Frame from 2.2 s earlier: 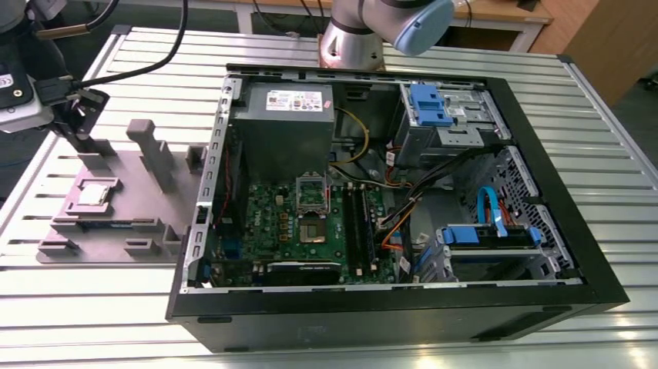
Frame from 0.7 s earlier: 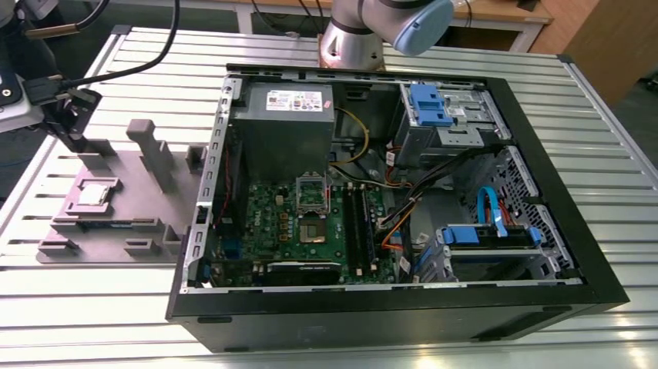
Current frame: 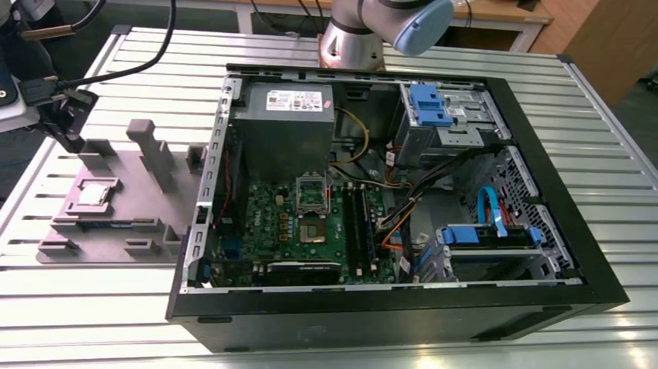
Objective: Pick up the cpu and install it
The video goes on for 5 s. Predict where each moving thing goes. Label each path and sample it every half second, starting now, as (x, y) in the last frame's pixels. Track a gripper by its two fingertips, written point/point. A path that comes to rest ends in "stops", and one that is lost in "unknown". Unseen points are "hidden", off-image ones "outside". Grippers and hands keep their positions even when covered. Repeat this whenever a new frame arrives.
gripper: (83, 159)/(83, 159) (82, 161)/(81, 161) (81, 165)/(80, 165) (79, 168)/(79, 168) (79, 168)/(79, 168) (79, 169)/(79, 169) (81, 173)/(81, 173) (84, 178)/(84, 178) (87, 182)/(87, 182) (89, 186)/(88, 186) (91, 190)/(91, 190)

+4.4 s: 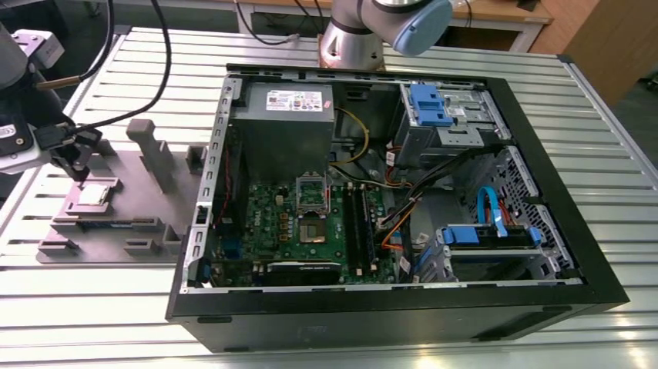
gripper: (88, 185)/(88, 185) (91, 190)/(90, 190) (93, 192)/(92, 192) (93, 192)/(92, 192) (93, 192)/(92, 192) (93, 192)/(92, 192) (101, 193)/(84, 192) (107, 192)/(77, 191) (109, 192)/(75, 191) stops

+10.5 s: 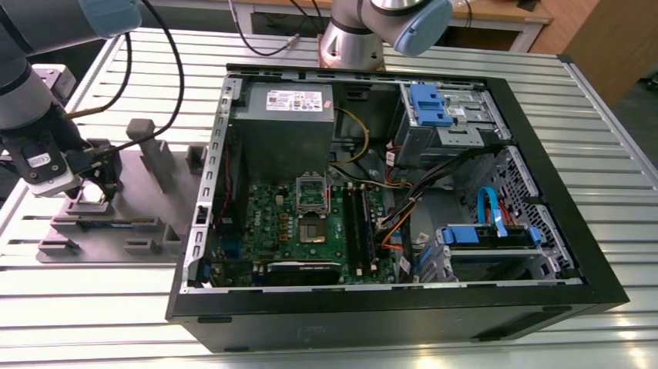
silver square CPU: (94, 194) (94, 194) (94, 194) (94, 194) (93, 193) (92, 191) (90, 189) (88, 187) (85, 184) (81, 179) (79, 176)
gripper: (117, 202)/(84, 204) (117, 202)/(84, 204) (114, 203)/(88, 204) (114, 203)/(88, 204) (113, 202)/(87, 203) (112, 200)/(86, 201) (112, 200)/(86, 201) (110, 199)/(84, 200) (107, 195)/(81, 196) (103, 190)/(76, 191) (100, 187)/(73, 187)

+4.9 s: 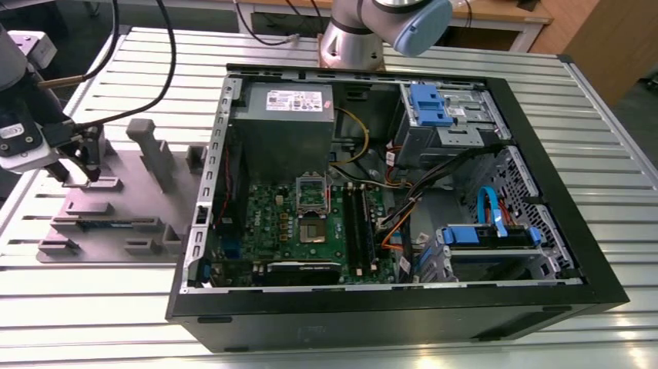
silver square CPU: (79, 176) (78, 176) (78, 176) (76, 175) (75, 173) (73, 170) (70, 167) (67, 164) (65, 161) stops
gripper: (100, 187)/(73, 187) (100, 186)/(73, 187) (100, 186)/(72, 187) (99, 185)/(71, 186) (97, 183)/(70, 184) (96, 181)/(68, 182) (93, 179)/(65, 179) (91, 175)/(62, 176) (88, 172)/(59, 173) (86, 170)/(56, 171) (85, 168)/(55, 169)

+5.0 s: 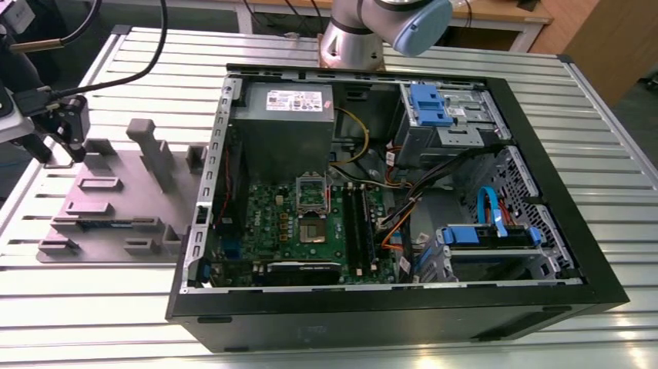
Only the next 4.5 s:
silver square CPU: (62, 157) (62, 157) (61, 156) (60, 155) (58, 152) (55, 150) (53, 148) (50, 144) (46, 139) (40, 131)
gripper: (85, 168)/(55, 169) (85, 168)/(55, 169) (85, 168)/(55, 169) (83, 166)/(53, 167) (80, 163)/(50, 164) (76, 158)/(46, 159) (76, 157)/(45, 158) (74, 156)/(43, 157) (70, 151)/(39, 152) (64, 144)/(32, 145)

